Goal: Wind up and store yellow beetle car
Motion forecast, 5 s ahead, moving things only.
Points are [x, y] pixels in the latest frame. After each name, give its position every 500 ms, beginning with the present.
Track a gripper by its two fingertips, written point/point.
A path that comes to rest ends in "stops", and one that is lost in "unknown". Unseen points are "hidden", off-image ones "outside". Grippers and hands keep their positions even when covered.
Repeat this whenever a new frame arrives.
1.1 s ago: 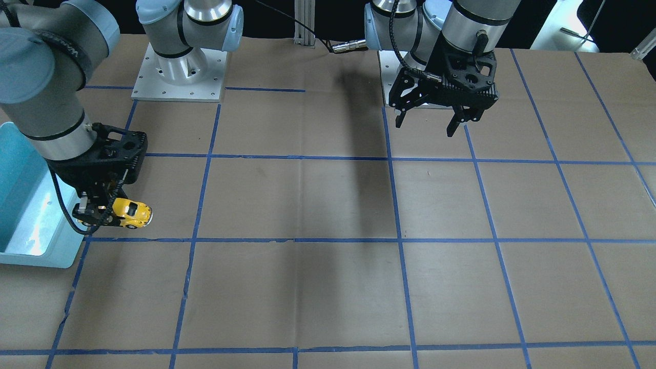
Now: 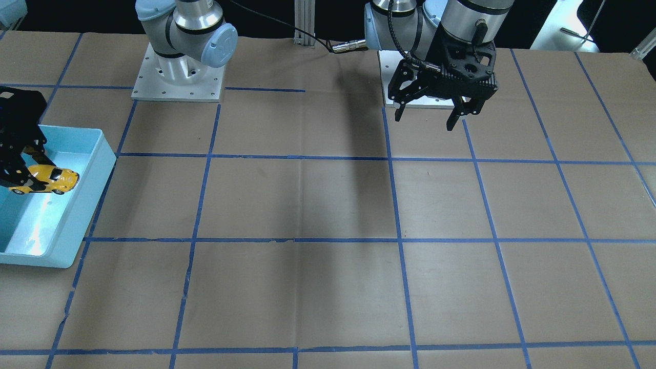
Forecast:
yellow beetle toy car: [46, 179] [39, 179] [32, 178] [28, 179] [35, 185] [42, 190] [47, 195] stops
robot's left gripper: [446, 128]/[399, 119] [448, 127]/[400, 118] [446, 128]/[399, 119] [446, 129]/[400, 121] [451, 131]/[404, 123] [458, 131]/[411, 128] [469, 127]/[421, 126] [464, 119]/[417, 118] stops
robot's right gripper: [52, 170]/[43, 188] [35, 163]/[26, 180] [34, 162]/[26, 179] [33, 172]/[26, 189] [39, 179]/[33, 196] [41, 181]/[36, 198] [41, 179]/[33, 202] [37, 171]/[24, 204] [18, 161]/outside [10, 158]/outside [19, 166]/outside

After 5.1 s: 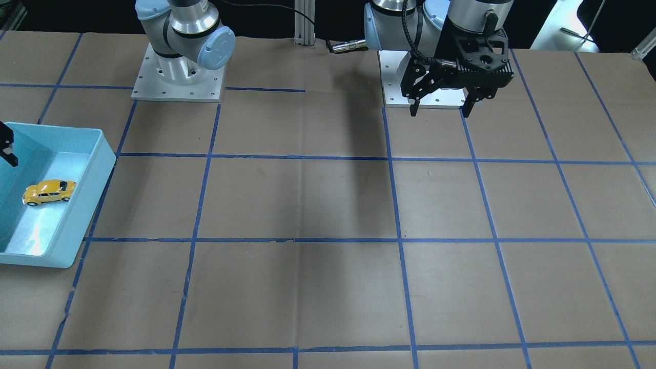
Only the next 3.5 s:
robot's right gripper: [23, 167]/outside [73, 171]/[16, 182] [129, 170]/[74, 175] [175, 165]/[123, 164] [175, 161]/[122, 159] stops

